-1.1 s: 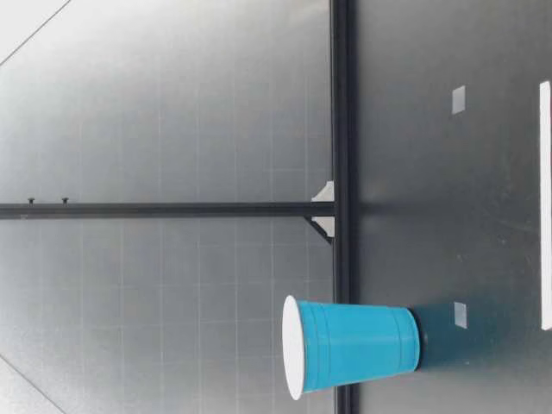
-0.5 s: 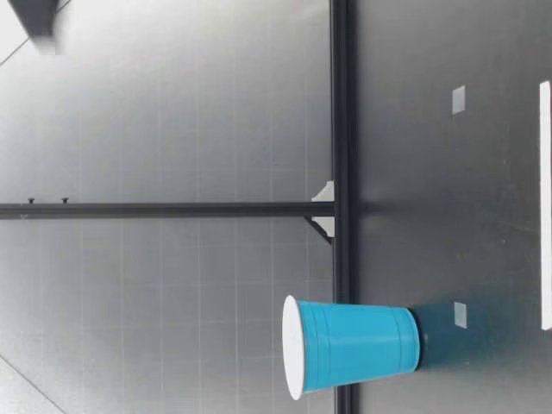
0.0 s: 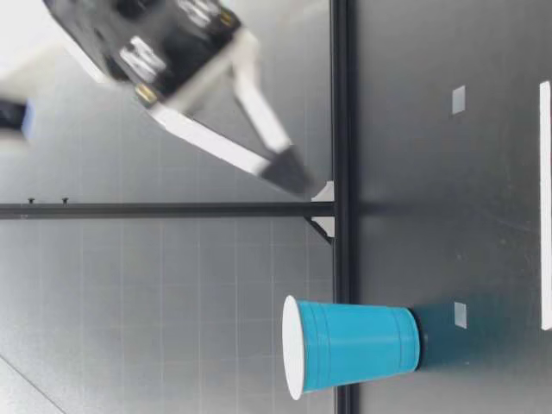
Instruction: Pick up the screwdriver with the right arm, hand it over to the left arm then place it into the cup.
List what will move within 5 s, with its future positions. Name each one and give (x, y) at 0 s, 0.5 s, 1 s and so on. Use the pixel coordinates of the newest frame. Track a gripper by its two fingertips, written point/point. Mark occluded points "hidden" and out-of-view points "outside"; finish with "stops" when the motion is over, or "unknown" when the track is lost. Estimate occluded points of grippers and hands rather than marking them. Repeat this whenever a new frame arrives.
yellow-handled screwdriver: hidden hidden hidden hidden hidden (548, 246) (405, 226) (221, 259) (181, 279) (148, 297) (154, 302)
right gripper: (302, 195)/(310, 185) (509, 226)/(490, 219) (550, 231)/(550, 217) (550, 216)/(550, 207) (550, 208)/(550, 204) (550, 237)/(550, 233) (414, 231)/(424, 223) (225, 270)/(233, 260) (184, 291)/(193, 281) (152, 309)/(161, 298) (149, 309)/(161, 297)
left gripper: outside outside outside outside outside outside outside (77, 367)/(104, 348) (65, 346)/(92, 329) (58, 326)/(81, 313) (77, 314)/(86, 309)

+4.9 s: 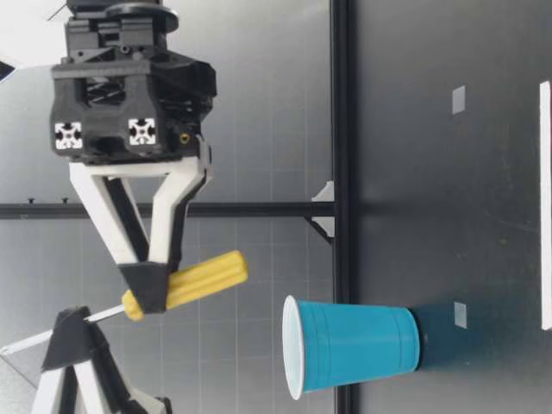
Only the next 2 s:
yellow-handled screwdriver: (148, 299) (175, 313) (219, 324) (263, 335) (298, 343)
right gripper: (154, 312)/(163, 302) (127, 298)/(154, 279) (91, 255)/(125, 243) (56, 213)/(95, 208) (28, 179)/(72, 180)
left gripper: (70, 313)/(79, 308) (103, 319)/(111, 316) (143, 324)/(149, 322) (182, 330)/(188, 329) (214, 334)/(218, 334)

